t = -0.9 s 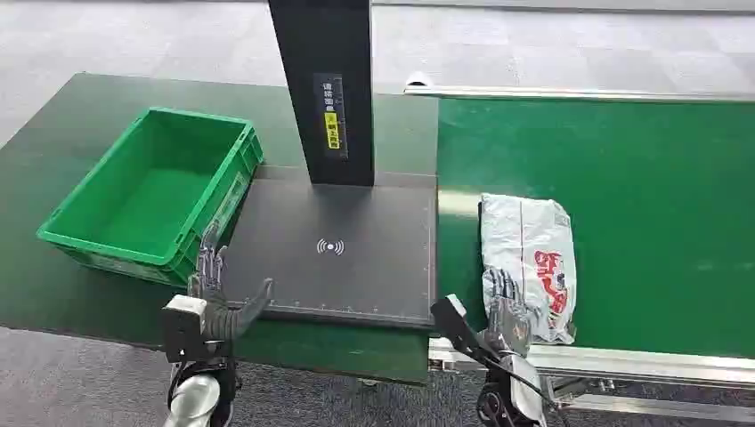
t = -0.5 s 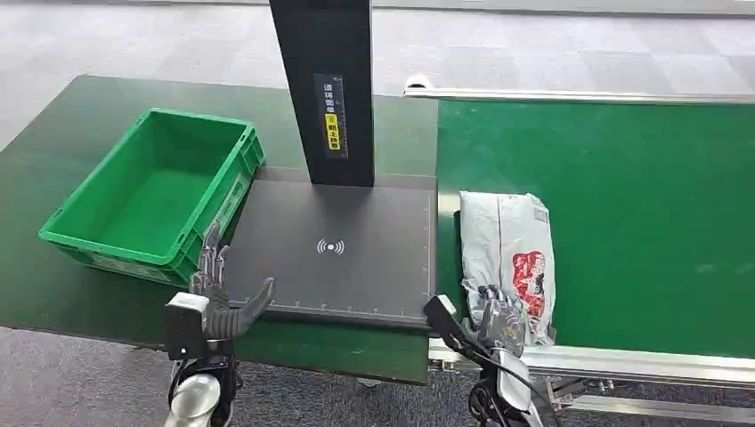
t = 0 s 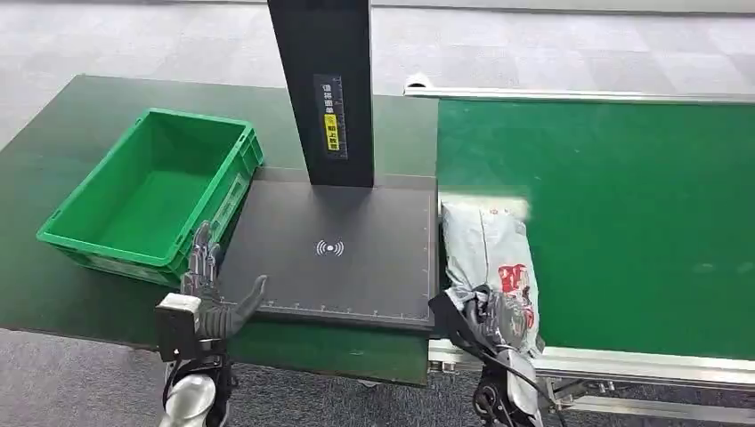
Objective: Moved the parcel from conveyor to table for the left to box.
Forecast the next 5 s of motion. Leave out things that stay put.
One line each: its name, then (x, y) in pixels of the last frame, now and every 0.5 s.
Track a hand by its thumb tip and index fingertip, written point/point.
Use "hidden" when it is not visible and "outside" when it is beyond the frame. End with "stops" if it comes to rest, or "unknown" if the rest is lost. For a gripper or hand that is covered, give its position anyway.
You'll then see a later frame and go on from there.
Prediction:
white parcel bag with red print: (491, 276) (495, 230) (475, 188) (405, 194) (377, 219) (367, 235) (367, 235) (367, 235) (367, 232) (367, 222) (364, 178)
left robot hand: (263, 277)/(206, 222) (245, 275)/(179, 219) (217, 261)/(137, 208) (191, 243)/(101, 192) (186, 240)/(99, 189) (197, 244)/(114, 189) (310, 255)/(267, 178) (375, 264)/(377, 195) (380, 259)/(380, 213) (368, 250)/(363, 226) (359, 214)/(348, 184)
right robot hand: (467, 307)/(481, 288) (481, 259)/(500, 238) (466, 212)/(485, 187) (380, 210)/(397, 183) (329, 220)/(335, 180) (308, 256)/(324, 177) (366, 211)/(410, 137) (420, 203)/(483, 132) (434, 196)/(507, 124) (435, 197)/(508, 126) (454, 196)/(533, 127)

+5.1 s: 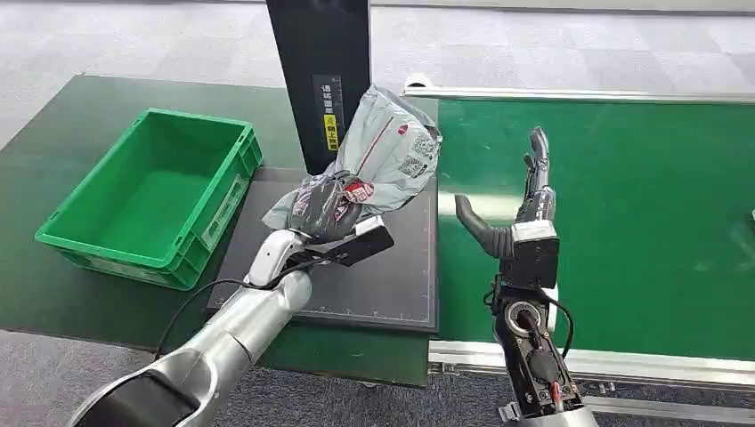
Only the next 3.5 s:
white parcel bag with red print: (363, 169) (274, 92) (33, 73) (68, 100) (164, 186) stops
plain white parcel bag: (753, 216) (751, 222) (748, 228) (744, 235) (741, 242) (737, 248) (734, 254) (730, 259)
left robot hand: (357, 206)/(344, 176) (278, 159)/(254, 121) (50, 118)/(12, 94) (78, 121)/(45, 96) (94, 104)/(55, 41) (198, 159)/(133, 113) (285, 239)/(231, 191) (284, 247)/(231, 190)
right robot hand: (458, 196)/(538, 127) (487, 215)/(573, 153) (485, 218)/(567, 152) (477, 209)/(560, 142) (478, 209)/(563, 143) (459, 219)/(523, 152) (446, 234)/(500, 169) (445, 236)/(495, 176)

